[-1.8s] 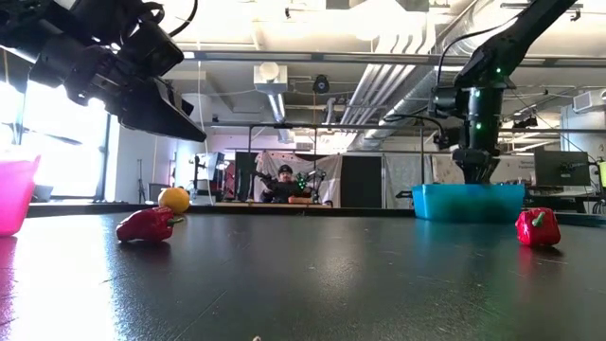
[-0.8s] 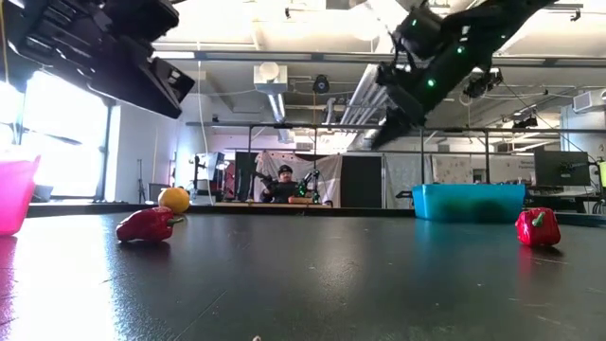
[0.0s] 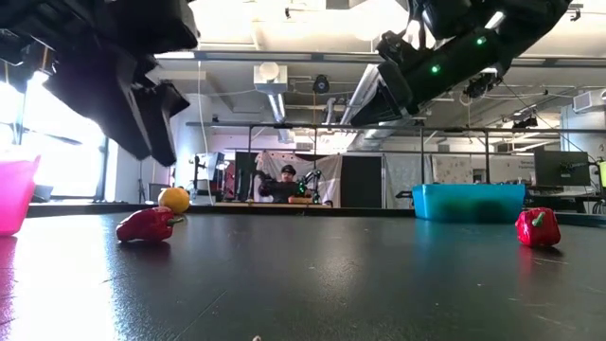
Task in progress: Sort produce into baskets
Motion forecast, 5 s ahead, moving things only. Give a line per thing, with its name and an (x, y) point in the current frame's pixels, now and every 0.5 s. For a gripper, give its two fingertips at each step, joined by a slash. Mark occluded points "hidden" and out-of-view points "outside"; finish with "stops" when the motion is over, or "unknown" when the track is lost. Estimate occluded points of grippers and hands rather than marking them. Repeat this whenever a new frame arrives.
long red bell pepper: (147, 225) (147, 225) (151, 224) (158, 155) (54, 69) hidden hidden hidden hidden hidden hidden
left gripper: (142, 158)/(170, 165) (117, 216)/(156, 208) (120, 241)/(148, 230) (134, 170)/(162, 165) (36, 82)/(63, 84) outside outside outside outside outside (109, 142)/(115, 138)
right gripper: (350, 120)/(353, 125) (351, 124)/(354, 128) (351, 121)/(354, 126) (352, 124)/(355, 128) (354, 127)/(357, 132) (355, 129)/(358, 133) stops

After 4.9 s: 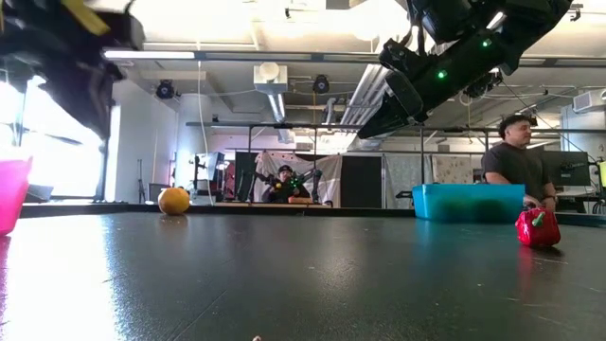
left gripper: (103, 138)/(108, 134) (132, 156)/(145, 157) (148, 174)/(169, 180) (151, 192)/(176, 196) (157, 193)/(177, 194) (162, 172)/(170, 170) (159, 165)/(163, 163) (158, 175)/(169, 173) (163, 191)/(182, 187) (166, 202)/(188, 196) (166, 204)/(185, 198)

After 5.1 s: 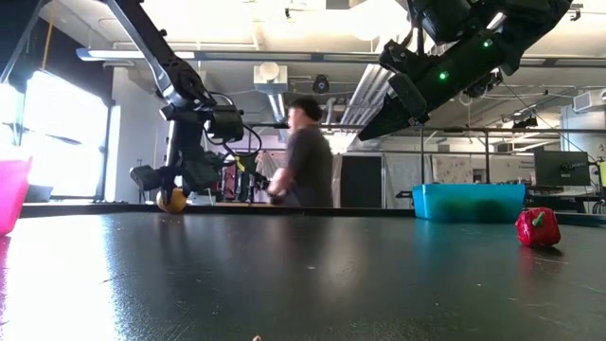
orange fruit: (171, 200) (186, 198) (235, 162) (308, 103) (325, 74) (335, 60) (336, 60) (388, 90) (440, 149) hidden hidden
left gripper: (166, 205)/(185, 198) (182, 199)/(191, 194) (232, 155)/(233, 154) (304, 84)/(299, 90) (320, 55)/(312, 70) (329, 37)/(320, 58) (329, 37)/(320, 58) (308, 58)/(312, 73) (294, 63)/(299, 78) stops
right gripper: (358, 135)/(361, 139) (363, 144)/(365, 147) (360, 136)/(363, 141) (354, 117)/(356, 125) (347, 69)/(349, 89) (329, 56)/(345, 83) (323, 57)/(343, 81) (376, 92)/(388, 102) (427, 155)/(451, 155) (441, 171)/(466, 170) (445, 176)/(470, 176)

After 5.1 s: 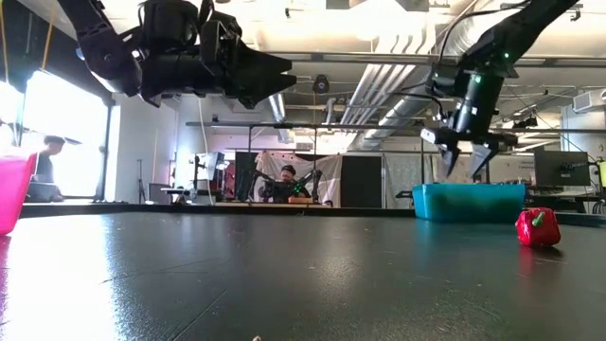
red bell pepper: (538, 227) (538, 227) (538, 227) (538, 227) (538, 227) (536, 228) (531, 228) (529, 227) (526, 227) (508, 224) (438, 199)
left gripper: (292, 64)/(296, 80) (291, 68)/(296, 81) (287, 73)/(292, 83) (279, 79)/(282, 87) (273, 85)/(274, 91) (273, 92)/(273, 98) (272, 103)/(272, 109) (271, 112)/(270, 117) (271, 117)/(269, 122) (269, 121)/(268, 125) (255, 112)/(256, 118)
right gripper: (446, 177)/(471, 177) (447, 159)/(459, 159) (464, 150)/(470, 152) (506, 156)/(517, 160) (534, 168)/(553, 174) (521, 197)/(550, 203) (531, 214)/(552, 214) (522, 214)/(551, 212) (505, 213)/(540, 211) (505, 238)/(533, 234) (444, 216)/(457, 214)

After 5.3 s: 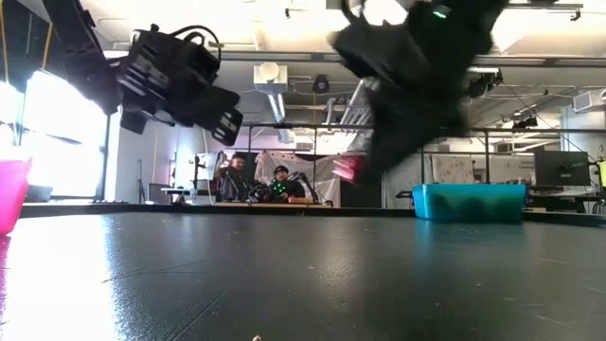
red bell pepper: (352, 169) (259, 116) (252, 105) (249, 100) (252, 133) (256, 188) (256, 215) (249, 199) (241, 177) (227, 142) (219, 129)
left gripper: (237, 97)/(239, 102) (245, 102)/(241, 113) (236, 97)/(239, 113) (235, 95)/(239, 109) (231, 104)/(232, 115) (222, 119)/(220, 130) (218, 129)/(212, 138) (222, 131)/(210, 139) (222, 134)/(212, 137) (211, 142)/(228, 126) (210, 144)/(222, 119)
right gripper: (360, 184)/(368, 180) (264, 135)/(263, 125) (256, 125)/(256, 114) (253, 122)/(253, 110) (254, 136)/(261, 130) (256, 159)/(272, 161) (255, 175)/(275, 181) (251, 179)/(265, 182) (244, 174)/(253, 176) (228, 137)/(238, 142) (220, 123)/(230, 130)

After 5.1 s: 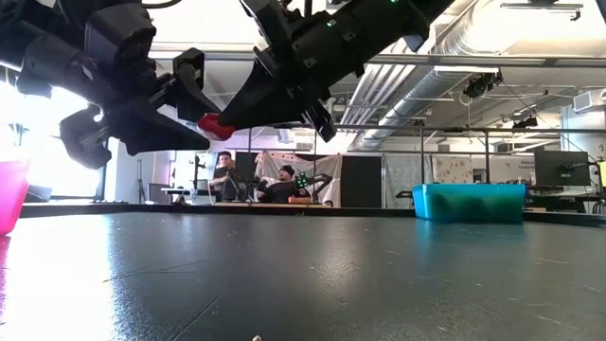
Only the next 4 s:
red bell pepper: (217, 126) (216, 127) (194, 105) hidden hidden hidden hidden hidden hidden
left gripper: (209, 145)/(221, 117) (214, 138)/(214, 118) (197, 116)/(193, 99) outside outside outside outside outside (106, 100)/(111, 98)
right gripper: (219, 120)/(228, 128) (216, 119)/(229, 133) (262, 116)/(275, 124) (306, 147)/(310, 152) (338, 145)/(341, 150) (367, 136)/(370, 140) (374, 136)/(377, 140) (377, 134)/(380, 139) (383, 126)/(386, 130)

